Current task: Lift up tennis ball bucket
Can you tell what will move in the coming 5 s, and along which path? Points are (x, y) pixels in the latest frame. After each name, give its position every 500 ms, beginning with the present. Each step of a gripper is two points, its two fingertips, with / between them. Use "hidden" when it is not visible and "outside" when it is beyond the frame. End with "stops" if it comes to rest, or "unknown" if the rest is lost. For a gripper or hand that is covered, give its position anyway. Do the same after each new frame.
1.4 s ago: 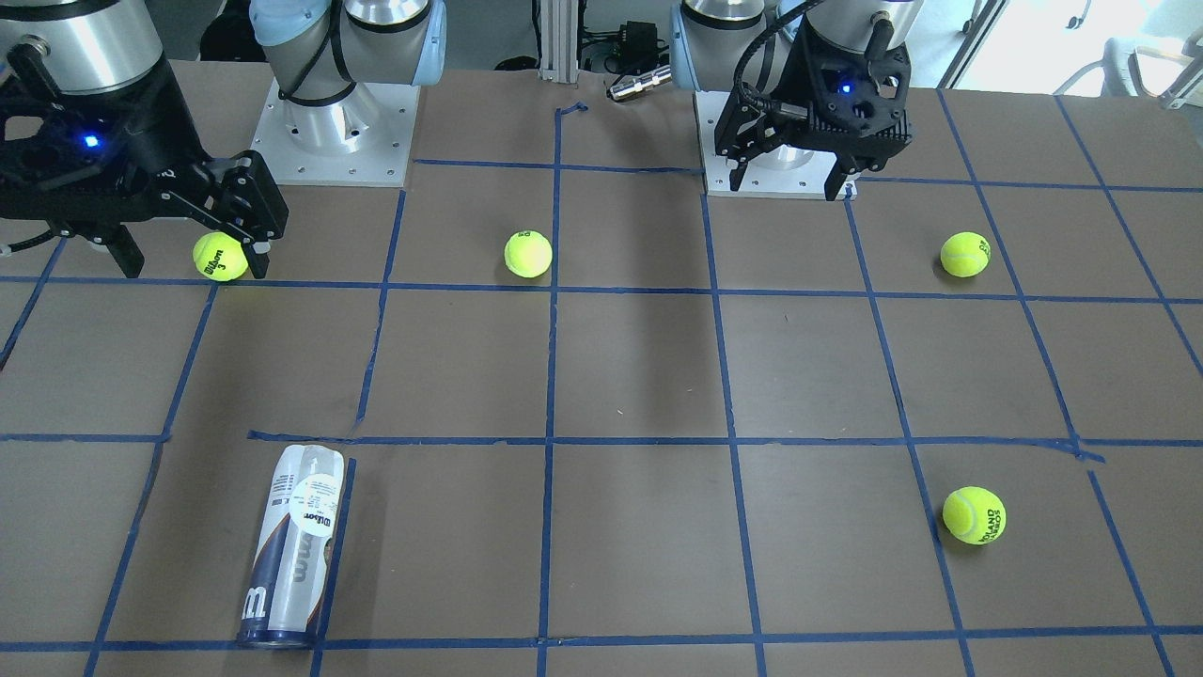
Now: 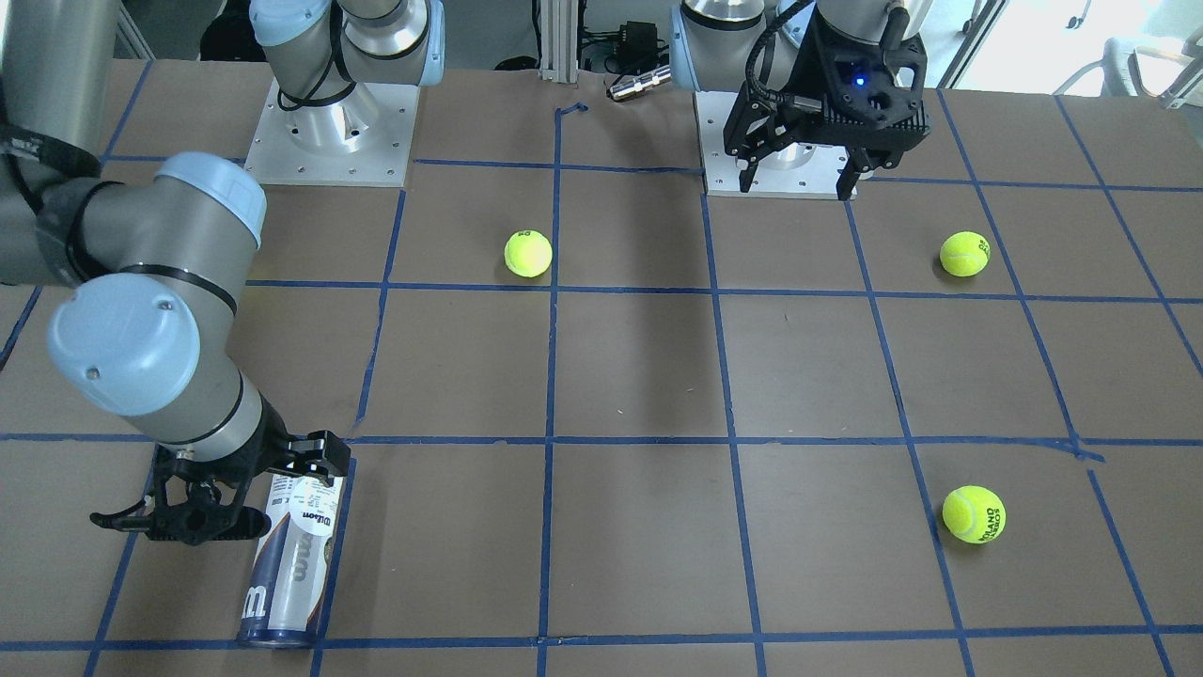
white and blue tennis ball can: (295, 543) (295, 543) (295, 543) (295, 543) (295, 543) (295, 543) (293, 549) (320, 551) (402, 545) (483, 539) (542, 528)
robot's left gripper: (837, 194)/(747, 188) (836, 195)/(747, 189) (833, 197)/(744, 190) (834, 197)/(745, 190) (834, 199)/(745, 192) (836, 199)/(746, 192) (839, 198)/(750, 191) (840, 197)/(750, 190) (843, 197)/(753, 191) (865, 198)/(774, 194) (883, 201)/(793, 199)
robot's right gripper: (328, 474)/(242, 476) (341, 527)/(261, 527) (340, 534)/(262, 534) (339, 539)/(262, 538) (340, 541)/(263, 539) (334, 543)/(270, 542) (333, 545)/(269, 544) (347, 550)/(281, 554) (438, 532)/(376, 563) (523, 506)/(481, 559) (594, 480)/(580, 539)

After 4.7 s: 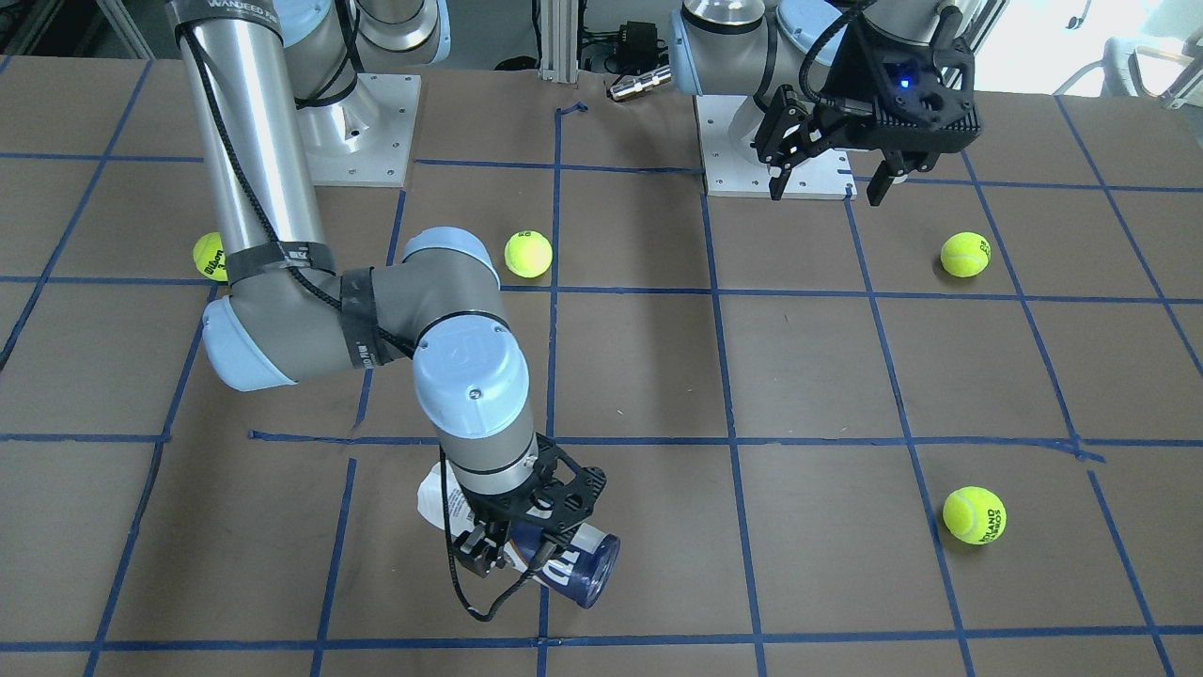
white and blue tennis ball can: (517, 536) (559, 522) (601, 507) (633, 496) stops
robot's left gripper: (871, 199)/(780, 195) (887, 201)/(797, 199) (889, 200)/(799, 198) (887, 202)/(798, 199) (883, 203)/(793, 200) (869, 208)/(782, 201) (850, 267)/(769, 254) (787, 365)/(720, 346) (758, 425)/(698, 408) (739, 469)/(685, 450) (729, 485)/(678, 467)
robot's right gripper: (552, 496)/(522, 552) (616, 467)/(613, 524) (629, 463)/(636, 519) (629, 467)/(636, 523) (627, 460)/(635, 527) (551, 463)/(544, 541) (342, 424)/(289, 511) (187, 305)/(80, 362) (153, 258)/(37, 258) (216, 222)/(114, 203) (253, 219)/(154, 201)

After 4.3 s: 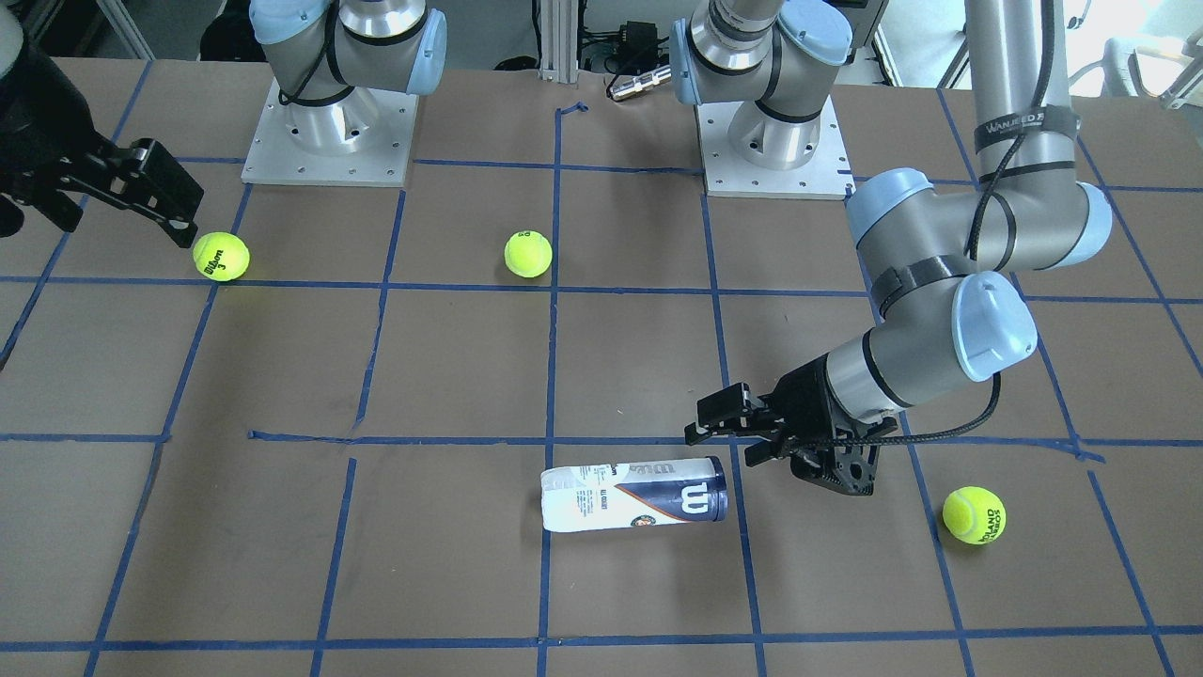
white and blue tennis ball can: (633, 496) (633, 496) (633, 496) (643, 501) (669, 512) (719, 522) (709, 512) (699, 502) stops
robot's left gripper: (746, 453)/(690, 435) (733, 481)/(681, 462) (719, 489)/(671, 472) (698, 489)/(668, 480) (700, 501)/(698, 501) (732, 511)/(732, 511) (719, 500)/(719, 500) (684, 487)/(684, 487) (675, 482)/(675, 482) (689, 484)/(653, 476) (714, 449)/(623, 428)
robot's right gripper: (185, 240)/(77, 225) (250, 211)/(151, 193) (247, 226)/(147, 208) (245, 223)/(144, 206) (245, 224)/(145, 206) (252, 225)/(152, 209) stops

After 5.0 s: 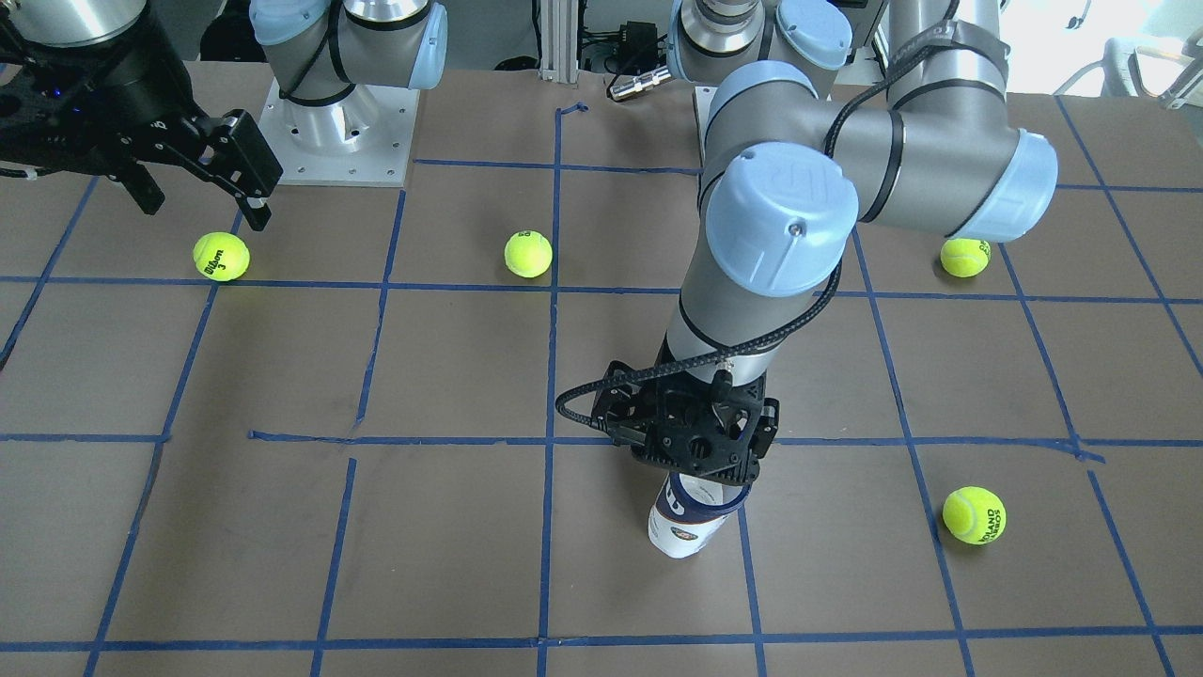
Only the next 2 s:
robot's left gripper: (713, 451)/(622, 430) (781, 361)/(679, 342) (857, 293)/(759, 285) (888, 245)/(795, 246) (887, 237)/(796, 238)
robot's right gripper: (256, 226)/(157, 211) (256, 226)/(157, 211) (256, 225)/(156, 210) (275, 219)/(173, 209) (290, 218)/(188, 211)

